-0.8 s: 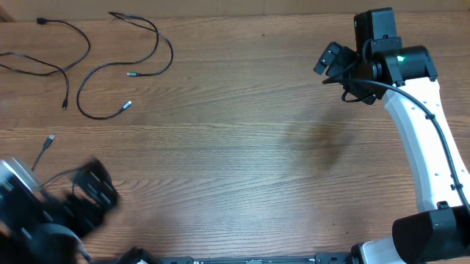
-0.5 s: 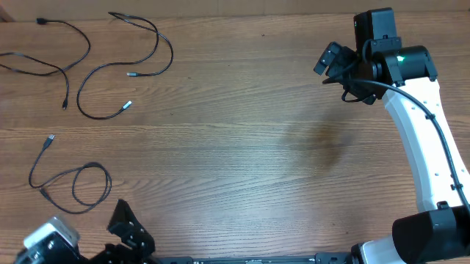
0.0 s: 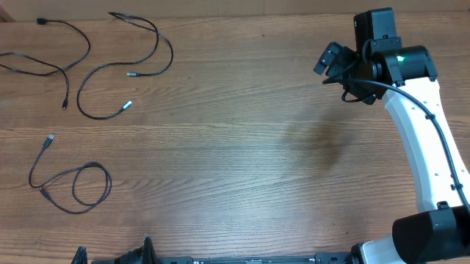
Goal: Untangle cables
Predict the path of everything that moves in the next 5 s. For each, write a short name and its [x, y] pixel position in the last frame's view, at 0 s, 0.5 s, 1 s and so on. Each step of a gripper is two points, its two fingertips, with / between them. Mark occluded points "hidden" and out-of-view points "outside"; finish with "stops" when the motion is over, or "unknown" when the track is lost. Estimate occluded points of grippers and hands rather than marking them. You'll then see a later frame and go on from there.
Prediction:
robot's left gripper: [86, 243]/[146, 234] [110, 158]/[154, 159] [134, 152]/[172, 154] stops
robot's right gripper: [321, 65]/[354, 86] [321, 65]/[354, 86] [321, 66]/[354, 86] [321, 66]/[354, 86] [321, 65]/[354, 86] [324, 62]/[357, 84] [347, 103]/[380, 123] [378, 122]/[411, 135] [383, 131]/[413, 148] [357, 138]/[393, 142] [335, 149]/[373, 143]

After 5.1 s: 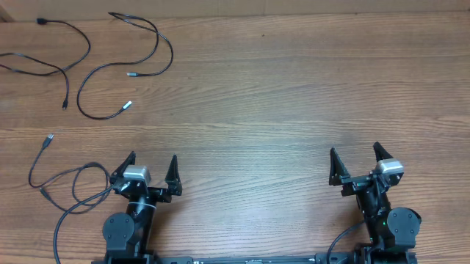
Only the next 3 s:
robot's right gripper: [334, 150]/[373, 143] [335, 150]/[375, 143] [335, 150]/[375, 143] [342, 148]/[383, 144] [347, 146]/[387, 145] [355, 144]/[393, 148] [355, 144]/[394, 148]

